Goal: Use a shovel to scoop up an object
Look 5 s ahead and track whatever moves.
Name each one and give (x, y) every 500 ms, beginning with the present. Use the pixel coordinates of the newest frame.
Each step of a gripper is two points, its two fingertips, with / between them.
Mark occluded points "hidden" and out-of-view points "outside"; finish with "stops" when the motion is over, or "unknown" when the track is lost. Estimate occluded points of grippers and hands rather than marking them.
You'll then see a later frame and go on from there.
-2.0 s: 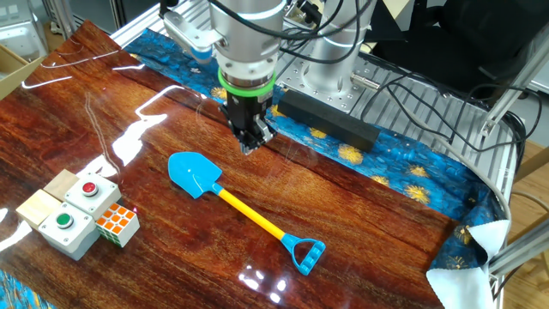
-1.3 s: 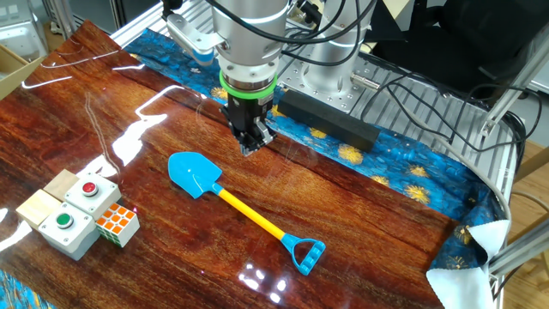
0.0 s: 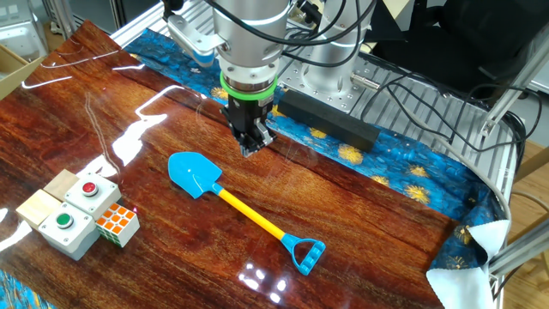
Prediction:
gripper: (248, 154)/(248, 154) (248, 154)/(248, 154) (248, 155)/(248, 155) (250, 158)/(250, 158) (256, 167)/(256, 167) (263, 180)/(263, 180) (262, 198)/(266, 186) (257, 212)/(266, 198) (255, 213)/(265, 199) stops

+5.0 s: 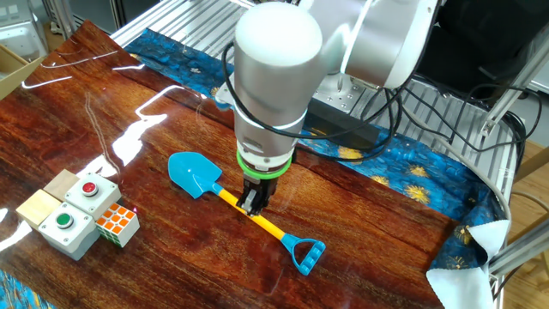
gripper: (254, 215)/(261, 202) (260, 203)/(260, 203) (258, 208)/(258, 208) (259, 206)/(259, 206) (257, 213)/(260, 208) (253, 220)/(264, 202) (248, 230)/(264, 201) stops

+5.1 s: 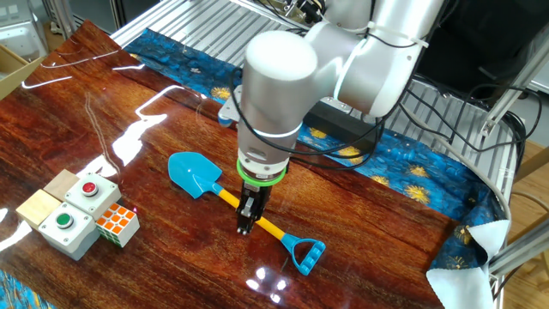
blue and yellow toy shovel: (245, 209) (245, 210) (245, 210) (247, 209) (255, 207) (255, 230) (250, 248) (245, 262) (243, 273) (236, 284) (234, 288)
gripper: (245, 232)/(257, 209) (248, 224)/(252, 216) (251, 223)/(254, 218) (262, 216)/(264, 211) (269, 220)/(271, 214) (268, 239)/(271, 232) (259, 262)/(263, 255) (253, 274)/(257, 267) (250, 281)/(254, 274) (243, 292)/(247, 285) (241, 297)/(244, 290)

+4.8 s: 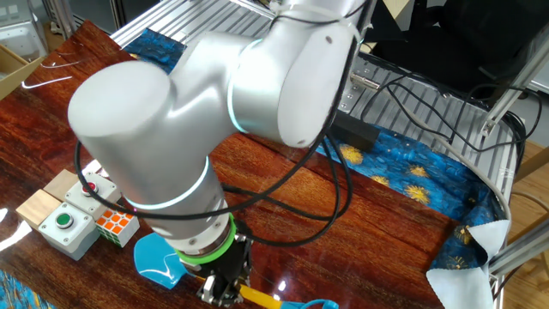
blue and yellow toy shovel: (234, 288) (234, 287) (232, 285) (229, 281) (224, 274) (216, 268) (205, 263) (197, 261) (197, 260) (204, 254) (213, 242)
Rubik's cube: (118, 225) (118, 225) (118, 225) (117, 225) (117, 225) (116, 226) (113, 228) (110, 231) (111, 230) (118, 220) (129, 208)
gripper: (241, 296)/(245, 288) (240, 295)/(244, 288) (238, 295)/(242, 288) (239, 290)/(243, 283) (233, 283)/(237, 276) (227, 275)/(230, 268) (217, 274)/(220, 267) (207, 271)/(211, 265) (207, 270)/(210, 263) (215, 268)/(218, 261) (224, 256)/(227, 249)

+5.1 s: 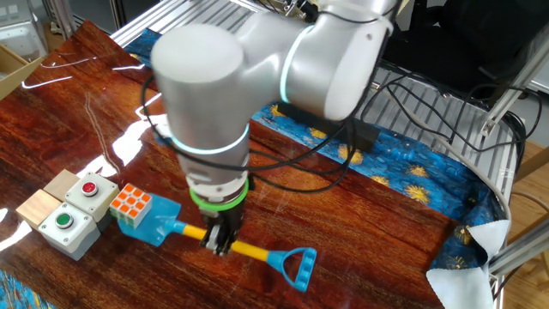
blue and yellow toy shovel: (214, 239) (222, 224) (227, 210) (233, 206) (232, 208) (232, 208) (232, 208) (234, 208) (237, 206) (241, 196) (242, 190)
Rubik's cube: (131, 205) (141, 191) (150, 178) (157, 176) (154, 185) (156, 183) (158, 178) (162, 172) (169, 166) (174, 161) (177, 161)
gripper: (226, 253)/(229, 246) (233, 234)/(236, 228) (239, 219)/(242, 213) (244, 217)/(247, 211) (245, 218)/(247, 212) (245, 219)/(246, 213) (244, 218)/(247, 212) (244, 219)/(247, 213) (245, 218)/(249, 212) (251, 206)/(254, 201) (252, 201)/(255, 196)

